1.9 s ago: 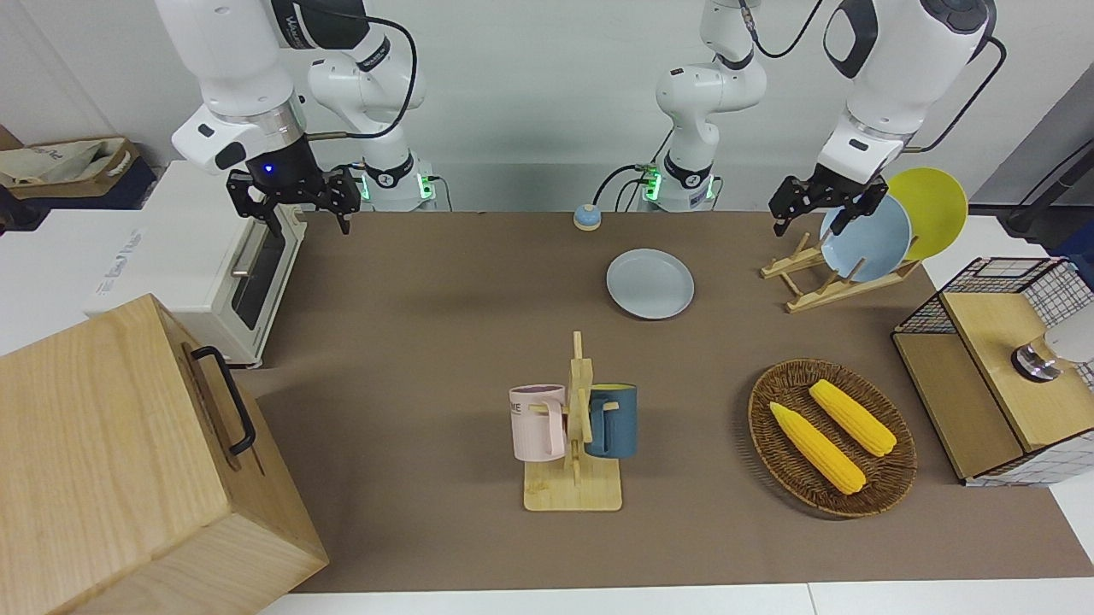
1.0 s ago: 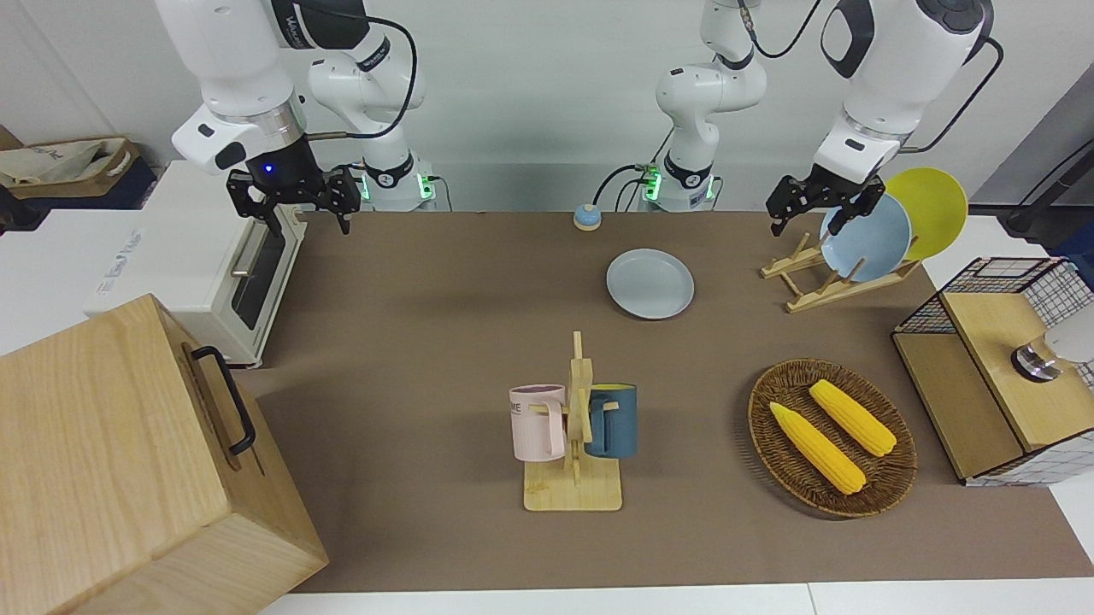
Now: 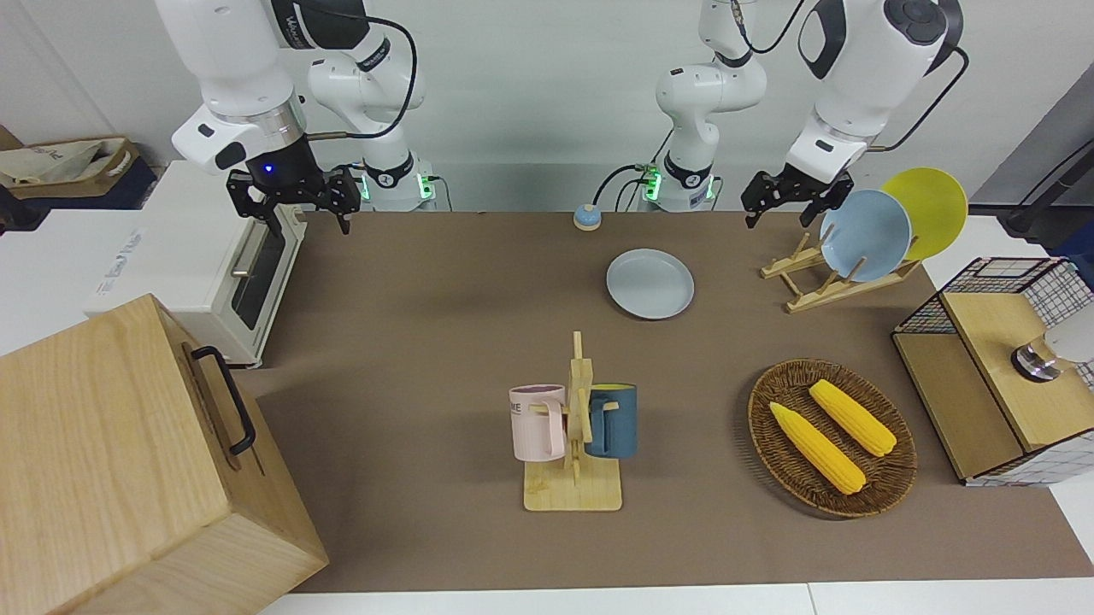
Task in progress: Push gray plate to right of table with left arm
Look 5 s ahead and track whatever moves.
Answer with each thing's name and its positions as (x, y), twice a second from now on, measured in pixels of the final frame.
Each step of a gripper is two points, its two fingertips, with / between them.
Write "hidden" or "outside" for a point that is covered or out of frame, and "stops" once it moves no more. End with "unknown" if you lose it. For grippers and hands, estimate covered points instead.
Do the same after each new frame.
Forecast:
right gripper: (750, 227)/(803, 227) (731, 234)/(784, 234) (717, 246)/(767, 246) (709, 253)/(758, 252) (690, 267)/(736, 266) (685, 274)/(729, 272) (673, 282)/(716, 281) (672, 286)/(712, 284) (678, 288)/(704, 287) (686, 290)/(694, 289) (686, 290)/(691, 289)

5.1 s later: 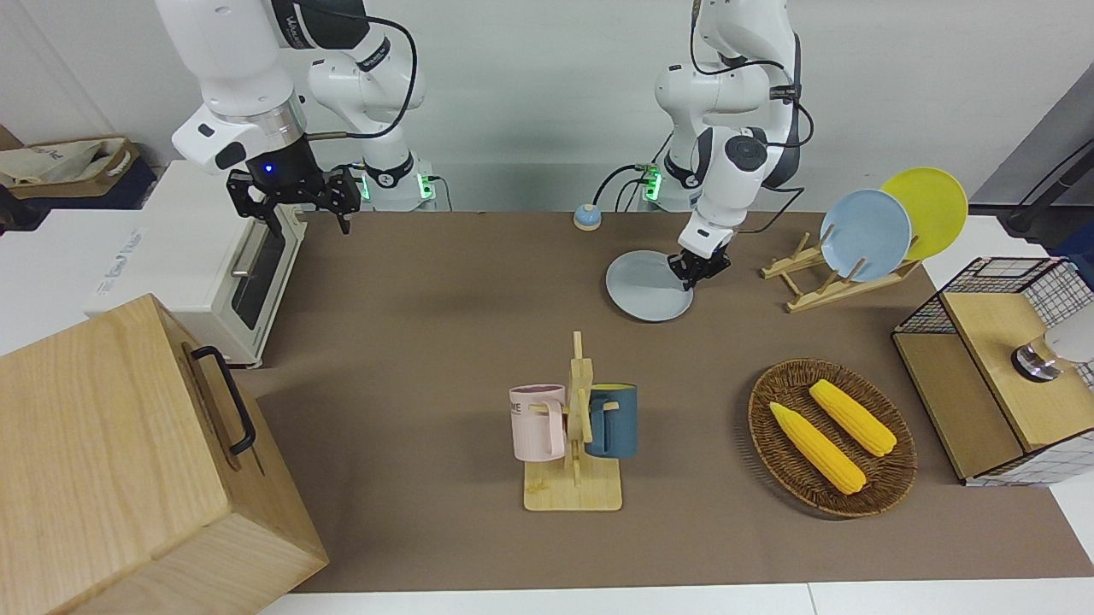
gray plate: (650, 285) (620, 291) (585, 296) (552, 294) (519, 292) (488, 291) (454, 291) (425, 292) stops
right gripper: (686, 290)/(691, 289) (656, 291)/(661, 289) (621, 292)/(626, 290) (588, 290)/(593, 288) (555, 287)/(560, 286) (525, 285)/(530, 283) (491, 284)/(496, 282) (463, 284)/(468, 282) (459, 284)/(464, 282) (439, 284)/(480, 277) (453, 293)/(495, 286)

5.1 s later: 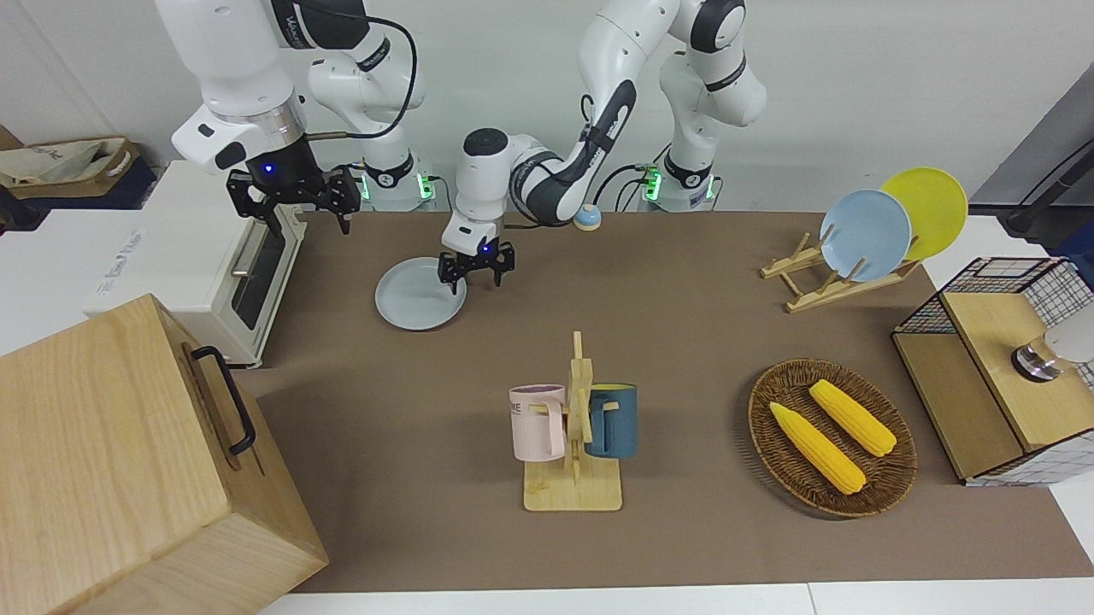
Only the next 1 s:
right gripper: (455, 294)/(497, 287) (503, 292)/(548, 284) (641, 266)/(692, 263)

